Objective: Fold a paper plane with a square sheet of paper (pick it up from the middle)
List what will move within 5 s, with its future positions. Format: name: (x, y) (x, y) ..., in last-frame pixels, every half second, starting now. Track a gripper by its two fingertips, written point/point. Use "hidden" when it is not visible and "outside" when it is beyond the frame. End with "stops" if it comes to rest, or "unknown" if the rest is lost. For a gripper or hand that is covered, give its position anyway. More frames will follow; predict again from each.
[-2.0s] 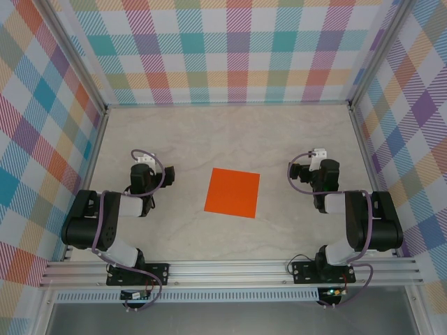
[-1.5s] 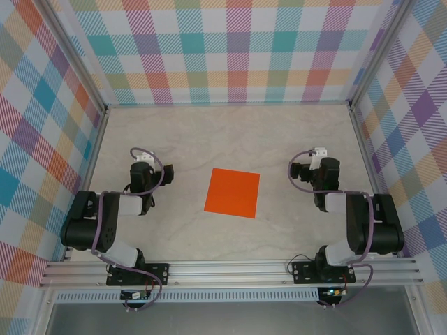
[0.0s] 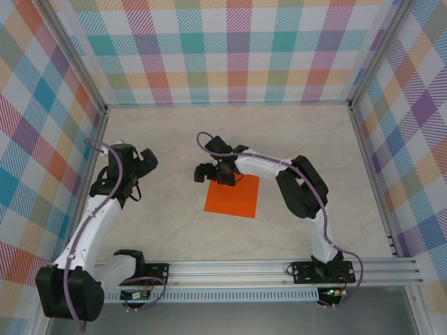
orange paper sheet: (233, 193) (243, 201) (253, 209) (253, 209) (253, 208) (252, 207) (242, 201) (226, 186) (234, 190) (239, 191) (240, 191)
robot's left gripper: (125, 170)/(147, 157) (131, 173)/(153, 160) (156, 180)/(175, 168) (169, 185)/(188, 173) (171, 188)/(191, 176) (171, 188)/(191, 176) (174, 193)/(192, 182) (184, 188)/(196, 179) (188, 188)/(200, 180) (204, 188)/(213, 182) (220, 185)/(226, 182)
robot's right gripper: (199, 181)/(220, 183) (208, 198)/(228, 196) (225, 199)/(249, 196) (240, 208)/(264, 204) (241, 209)/(264, 205) (244, 210)/(265, 206) (237, 202)/(244, 202) (223, 185)/(229, 188) (234, 188)/(248, 190) (240, 188)/(253, 189) (242, 188)/(254, 190)

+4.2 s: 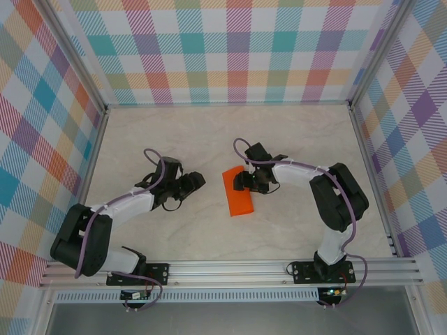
robot's left gripper: (194, 189)/(204, 182) (213, 185)/(220, 181) (222, 184)/(227, 181) (217, 181)/(222, 179) (221, 182)/(224, 180) (229, 182)/(229, 182) (233, 182)/(233, 182) (231, 187)/(231, 187) stops
robot's right gripper: (237, 188)/(251, 190) (242, 187)/(254, 189) (242, 188)/(254, 190) (242, 189)/(255, 190) (242, 189)/(255, 191) (242, 190)/(255, 192) (242, 191)/(255, 192) (242, 190)/(255, 192) (243, 177)/(258, 179) (236, 183)/(237, 183) (241, 187)/(242, 187)

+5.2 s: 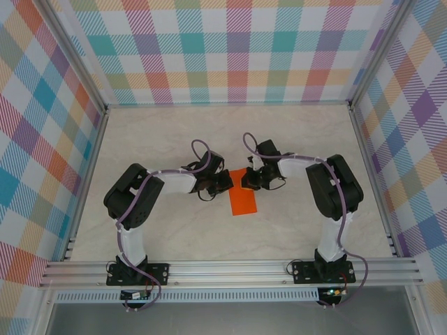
robot's right gripper: (243, 187)/(243, 187) (257, 187)/(257, 187) (239, 181)/(239, 181) (255, 178)/(255, 178) (238, 176)/(238, 176) (249, 169)/(249, 169) (244, 168)/(244, 168) (250, 169)/(250, 169) (245, 181)/(245, 181) (248, 202)/(248, 202) (256, 211)/(256, 211)

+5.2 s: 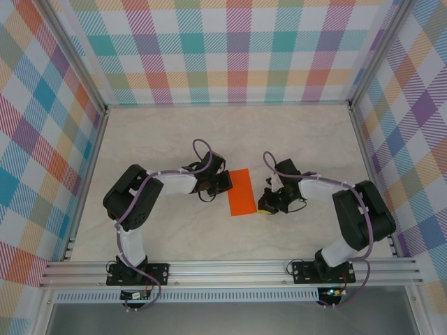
orange paper sheet: (240, 192) (240, 192) (240, 192) (240, 192) (240, 192) (240, 192) (240, 192) (239, 192) (226, 185) (214, 177) (217, 178)
robot's left gripper: (228, 188)/(228, 188) (228, 188)/(228, 188) (228, 188)/(228, 188) (228, 188)/(228, 188) (228, 189)/(228, 189) (229, 186)/(229, 186) (215, 175)/(221, 173) (171, 186)/(192, 177) (163, 187)/(186, 176) (161, 191)/(183, 178) (172, 191)/(193, 178)
robot's right gripper: (258, 210)/(258, 210) (245, 193)/(245, 193) (251, 203)/(251, 203) (249, 199)/(249, 199) (250, 210)/(250, 210) (256, 207)/(256, 207) (247, 198)/(247, 198) (237, 205)/(237, 205) (215, 197)/(215, 197) (213, 172)/(213, 172) (222, 163)/(222, 163)

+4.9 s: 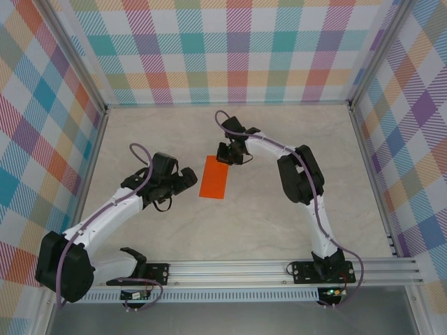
orange paper sheet: (214, 177) (226, 180) (227, 181) (228, 181) (228, 180) (228, 180) (228, 181) (227, 184) (225, 187) stops
robot's left gripper: (170, 191)/(191, 179) (188, 192)/(204, 183) (218, 196)/(220, 195) (226, 191)/(226, 191) (229, 188)/(229, 188) (229, 190)/(229, 190) (228, 191)/(228, 191) (225, 193)/(225, 193) (221, 195)/(221, 195) (216, 198)/(216, 198) (223, 192)/(223, 192)
robot's right gripper: (220, 162)/(220, 162) (245, 176)/(245, 176) (240, 180)/(240, 180) (233, 184)/(233, 184) (233, 185)/(233, 185) (232, 185)/(232, 185) (233, 185)/(233, 185) (251, 173)/(251, 173) (254, 167)/(254, 167) (234, 184)/(234, 184) (235, 187)/(235, 187)

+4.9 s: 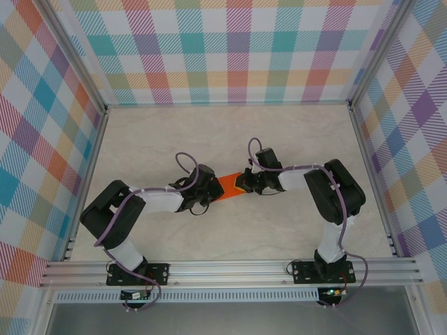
robot's left gripper: (222, 191)/(222, 191) (222, 192)/(222, 192) (217, 194)/(217, 194) (210, 197)/(210, 197) (197, 204)/(197, 204) (185, 193)/(187, 192) (168, 191)/(180, 181) (163, 195)/(180, 182) (171, 197)/(188, 183) (185, 202)/(202, 188) (199, 207)/(213, 195)
robot's right gripper: (234, 186)/(234, 186) (236, 188)/(236, 188) (236, 189)/(236, 189) (235, 189)/(235, 189) (235, 188)/(235, 188) (236, 185)/(237, 185) (203, 181)/(207, 182) (203, 195)/(207, 195) (224, 186)/(234, 187) (231, 180)/(241, 182) (233, 179)/(241, 182)

